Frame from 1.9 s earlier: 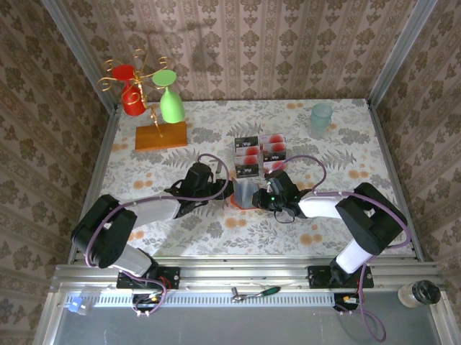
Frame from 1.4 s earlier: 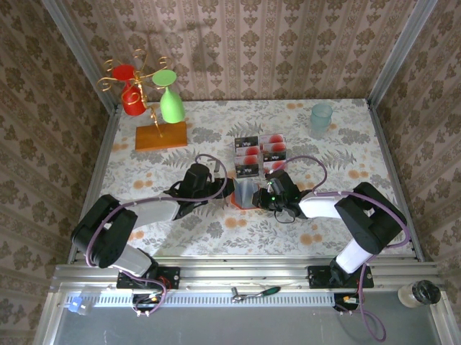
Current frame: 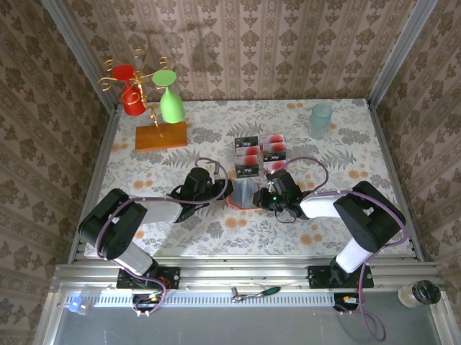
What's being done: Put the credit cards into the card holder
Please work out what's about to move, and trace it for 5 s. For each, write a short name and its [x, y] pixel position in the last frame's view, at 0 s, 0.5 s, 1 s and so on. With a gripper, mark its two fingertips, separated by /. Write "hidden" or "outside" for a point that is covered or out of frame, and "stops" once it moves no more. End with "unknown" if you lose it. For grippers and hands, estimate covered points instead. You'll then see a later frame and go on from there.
orange card holder: [244, 195] [247, 194] [249, 194] [249, 196] [249, 197] [248, 200] [245, 202] [243, 205] stops
robot's left gripper: [229, 184]/[233, 184] [237, 181]/[238, 181] [240, 181]/[241, 181] [235, 182]/[238, 181] [235, 181]/[236, 181] [235, 190]/[236, 190] [229, 193]/[229, 193] [225, 195]/[225, 195] [219, 185]/[227, 185] [235, 182]/[242, 180] [231, 195]/[236, 193]
robot's right gripper: [254, 199]/[256, 200] [254, 198]/[256, 199] [254, 198]/[256, 199] [254, 199]/[256, 199] [256, 202]/[257, 203] [259, 212]/[262, 213] [260, 198]/[263, 199] [242, 203]/[245, 203] stops

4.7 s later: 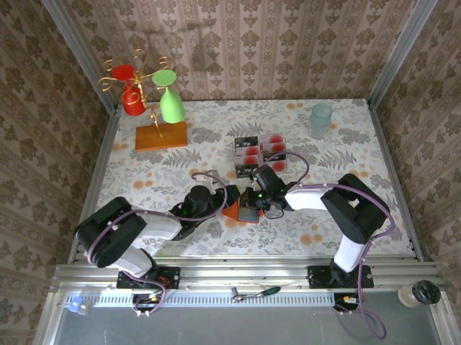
robot's left gripper: [233, 189]/[239, 187] [230, 196]/[235, 194] [231, 200]/[239, 199] [233, 205]/[243, 208] [234, 207]/[239, 209] [235, 207]/[239, 209] [235, 207]/[239, 208] [229, 203]/[238, 205] [207, 196]/[218, 197] [204, 200]/[214, 201] [211, 199]/[222, 201]
robot's right gripper: [240, 203]/[242, 203] [249, 203]/[250, 203] [252, 204]/[254, 204] [249, 204]/[250, 204] [247, 203]/[250, 204] [245, 198]/[255, 200] [246, 200]/[257, 204] [236, 196]/[247, 199] [226, 198]/[237, 201] [227, 200]/[235, 202] [232, 204]/[234, 204]

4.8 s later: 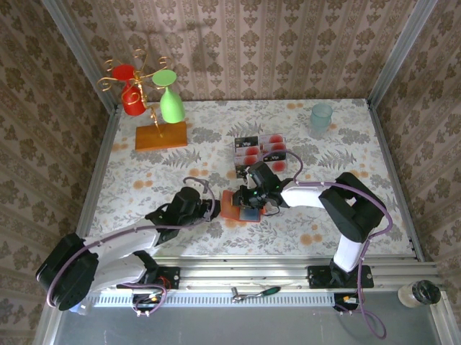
robot's right gripper: [232, 203]/[234, 203] [233, 204]/[235, 205] [239, 192]/[244, 194] [242, 160]/[252, 156] [243, 169]/[251, 162] [244, 167]/[250, 160] [246, 167]/[249, 162] [247, 167]/[249, 165] [244, 173]/[248, 168] [242, 167]/[244, 165] [241, 169]/[245, 164]

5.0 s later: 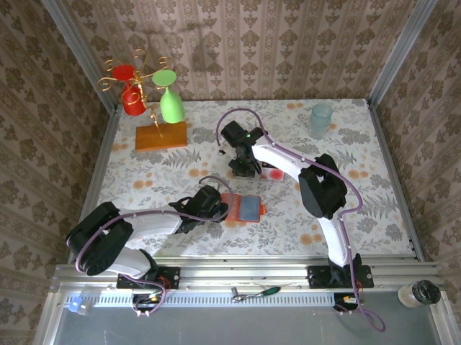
black VIP credit card: [244, 171] [244, 171] [243, 172] [243, 172] [242, 172] [237, 167] [240, 188] [242, 200] stops
robot's right gripper: [241, 169]/[245, 164] [243, 168]/[245, 165] [241, 170]/[246, 162] [243, 170]/[246, 165] [243, 167]/[243, 166] [236, 161]/[237, 161] [247, 191]/[247, 191] [245, 197]/[246, 197] [245, 201]/[245, 201] [246, 198]/[247, 198] [249, 196]/[250, 196]

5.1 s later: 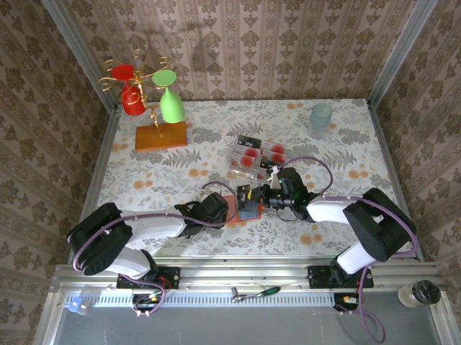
black VIP credit card: [243, 197] [243, 200] [242, 203] [242, 206] [239, 207] [237, 208] [235, 208] [231, 208] [228, 207] stops
robot's left gripper: [205, 210]/[221, 213] [205, 210]/[220, 213] [205, 210]/[220, 213] [205, 210]/[220, 213] [205, 210]/[220, 213] [205, 210]/[220, 213] [205, 210]/[220, 213] [204, 209]/[219, 211] [195, 207]/[211, 209] stops
robot's right gripper: [249, 196]/[249, 196] [247, 198]/[248, 198] [247, 202]/[247, 202] [247, 206]/[247, 206] [247, 207]/[248, 207] [243, 207]/[243, 207] [244, 203]/[247, 204] [238, 208]/[239, 208] [234, 209]/[234, 209] [227, 209]/[227, 209] [232, 205]/[233, 205]

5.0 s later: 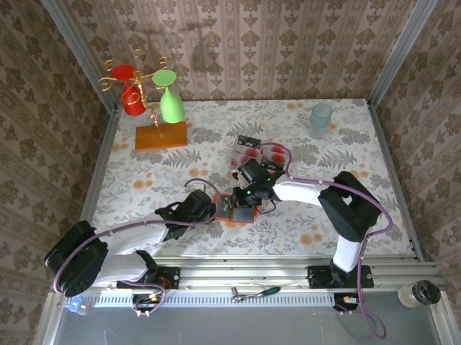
robot's left gripper: [195, 206]/[210, 207] [192, 209]/[207, 209] [192, 209]/[208, 210] [192, 208]/[208, 209] [189, 208]/[204, 208] [189, 210]/[204, 210] [189, 209]/[204, 210] [189, 208]/[204, 209] [202, 192]/[218, 193] [215, 196]/[231, 198] [215, 201]/[231, 203]
robot's right gripper: [232, 205]/[233, 205] [233, 204]/[233, 204] [232, 204]/[232, 204] [229, 204]/[229, 204] [230, 203]/[231, 203] [232, 208]/[232, 208] [229, 209]/[229, 209] [228, 208]/[229, 208] [241, 193]/[244, 193] [242, 197]/[244, 197] [238, 199]/[240, 199]

